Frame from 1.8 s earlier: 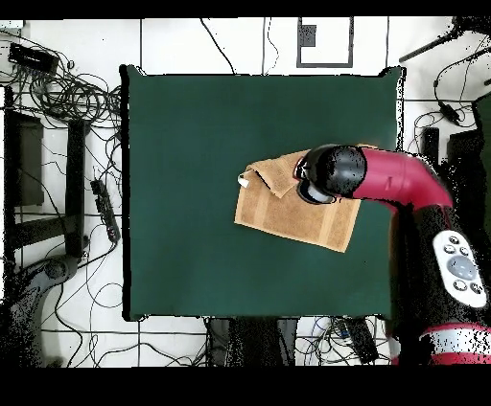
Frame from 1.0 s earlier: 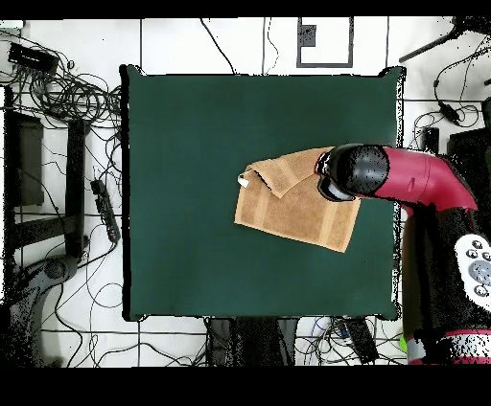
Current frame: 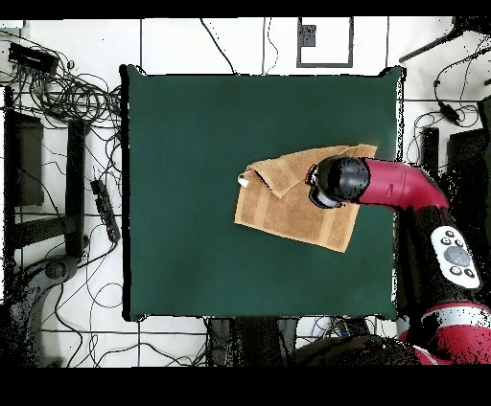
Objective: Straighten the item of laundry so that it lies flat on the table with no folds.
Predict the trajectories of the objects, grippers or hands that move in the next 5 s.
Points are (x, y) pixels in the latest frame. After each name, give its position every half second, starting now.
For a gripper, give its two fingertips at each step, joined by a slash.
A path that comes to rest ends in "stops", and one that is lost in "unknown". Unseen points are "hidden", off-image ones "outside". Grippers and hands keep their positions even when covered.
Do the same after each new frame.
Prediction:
gripper: (326, 182)/(326, 182) (319, 189)/(319, 189) (316, 191)/(316, 191) (317, 185)/(317, 185) (300, 171)/(300, 171) (285, 164)/(285, 164) (288, 169)/(288, 169) (288, 166)/(288, 166) (281, 158)/(281, 158) (270, 163)/(270, 163) (279, 169)/(279, 169)

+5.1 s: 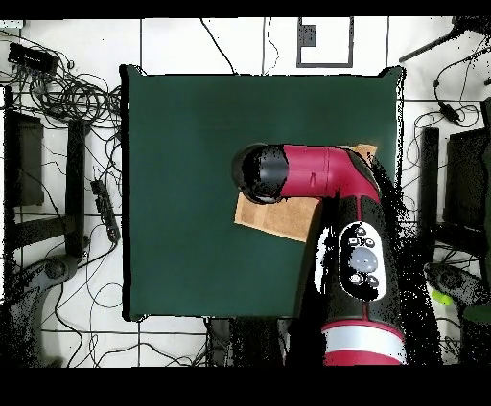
tan towel: (305, 196) (305, 196) (305, 196) (305, 196) (305, 196) (305, 196) (305, 196) (306, 193) (306, 187) stops
gripper: (283, 173)/(283, 173) (290, 187)/(290, 187) (282, 198)/(282, 198) (278, 207)/(278, 207) (276, 213)/(276, 213) (276, 212)/(276, 212) (276, 211)/(276, 211) (276, 204)/(276, 204) (277, 180)/(277, 180) (278, 173)/(278, 173) (275, 191)/(275, 191)

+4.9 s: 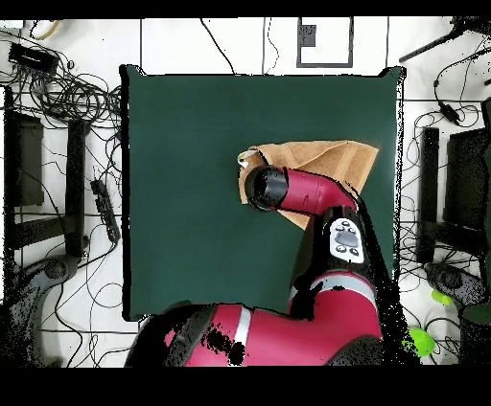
gripper: (276, 185)/(276, 185) (270, 220)/(270, 220) (272, 215)/(272, 215) (279, 201)/(279, 201) (299, 184)/(299, 184) (301, 177)/(301, 177) (288, 179)/(288, 179) (282, 181)/(282, 181) (280, 184)/(280, 184) stops

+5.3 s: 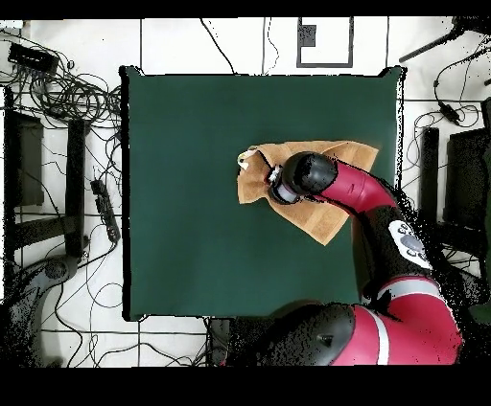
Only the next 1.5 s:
gripper: (277, 187)/(277, 187) (276, 188)/(276, 188) (274, 192)/(274, 192) (262, 217)/(262, 217)

